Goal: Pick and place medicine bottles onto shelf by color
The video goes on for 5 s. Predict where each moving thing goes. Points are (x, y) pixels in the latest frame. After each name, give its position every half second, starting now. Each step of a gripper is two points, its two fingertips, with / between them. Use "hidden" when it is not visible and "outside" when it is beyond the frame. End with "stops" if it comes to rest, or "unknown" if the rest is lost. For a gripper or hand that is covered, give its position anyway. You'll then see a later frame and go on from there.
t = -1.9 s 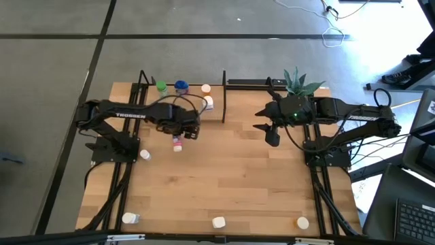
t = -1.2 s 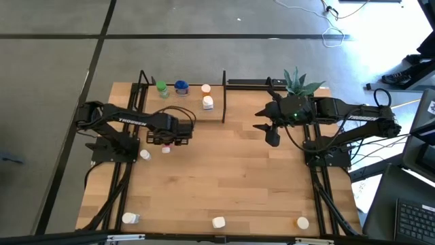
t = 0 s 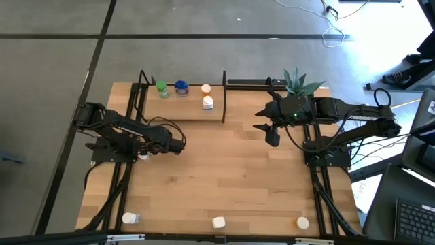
robot's left gripper: (143, 150)/(154, 149) (144, 150)/(155, 149) (145, 148)/(155, 148) (147, 149)/(157, 148) (149, 149)/(159, 149) (151, 149)/(161, 149) (153, 149)/(161, 149) (154, 154)/(161, 155) (152, 155)/(159, 158) (146, 150)/(152, 153) (146, 159)/(153, 162)

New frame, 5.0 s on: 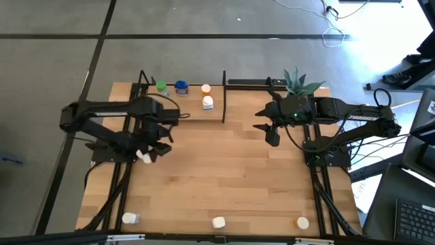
pink bottle with white cap: (149, 157) (156, 161) (155, 170) stops
robot's left gripper: (146, 159)/(153, 162) (150, 163)/(155, 167) (149, 170)/(152, 175) (149, 173)/(153, 179) stops

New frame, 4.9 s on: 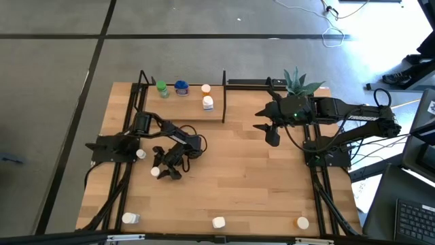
robot's left gripper: (150, 171)/(155, 179) (149, 170)/(154, 178) (159, 164)/(163, 173) (171, 155)/(175, 164) (187, 135)/(191, 145) (188, 133)/(193, 141) (189, 126)/(193, 136) (164, 141)/(170, 149) (153, 161)/(159, 169) (152, 164)/(158, 172) (152, 165)/(158, 172)

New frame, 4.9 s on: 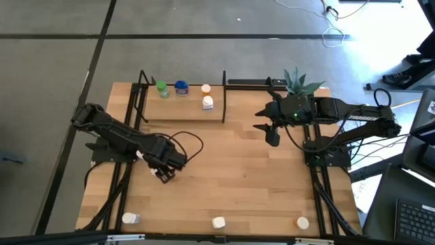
pink bottle with white cap: (157, 171) (157, 171) (157, 171) (157, 171) (156, 171) (160, 157) (170, 131) (181, 111) (188, 101) stops
robot's left gripper: (151, 163)/(158, 171) (152, 167)/(158, 175) (152, 168)/(158, 175) (153, 166)/(159, 173) (154, 167)/(158, 172) (157, 155)/(161, 161) (172, 126)/(175, 132) (183, 106)/(185, 112) (189, 97)/(191, 103) stops

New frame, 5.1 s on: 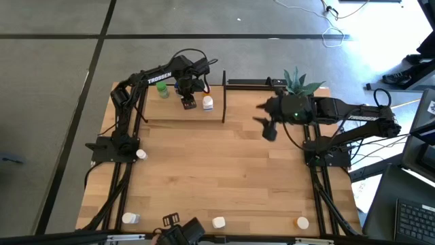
robot's left gripper: (186, 98)/(188, 103) (186, 98)/(188, 103) (186, 98)/(188, 103) (186, 98)/(188, 103) (188, 99)/(189, 105) (189, 99)/(191, 105) (190, 98)/(192, 105) (190, 94)/(192, 104) (185, 97)/(187, 108) (166, 121)/(169, 132) (151, 136)/(157, 146)
robot's right gripper: (253, 118)/(256, 108) (255, 109)/(261, 99) (256, 114)/(261, 106) stops

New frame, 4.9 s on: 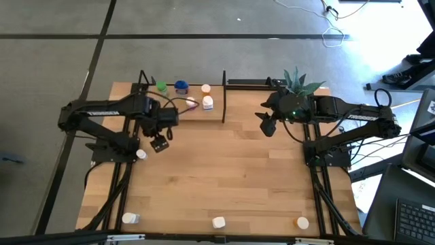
robot's left gripper: (154, 134)/(160, 143) (143, 144)/(149, 153) (145, 148)/(151, 157) (162, 164)/(163, 174) (146, 192)/(148, 202) (128, 205)/(125, 218) (133, 211)/(129, 224) (133, 210)/(130, 223) (130, 210)/(127, 223) (134, 212)/(131, 225) (135, 213)/(133, 222)
robot's right gripper: (255, 114)/(261, 105) (253, 142)/(251, 131) (256, 148)/(251, 138) (257, 150)/(252, 140) (261, 155)/(254, 145) (258, 152)/(252, 141) stops

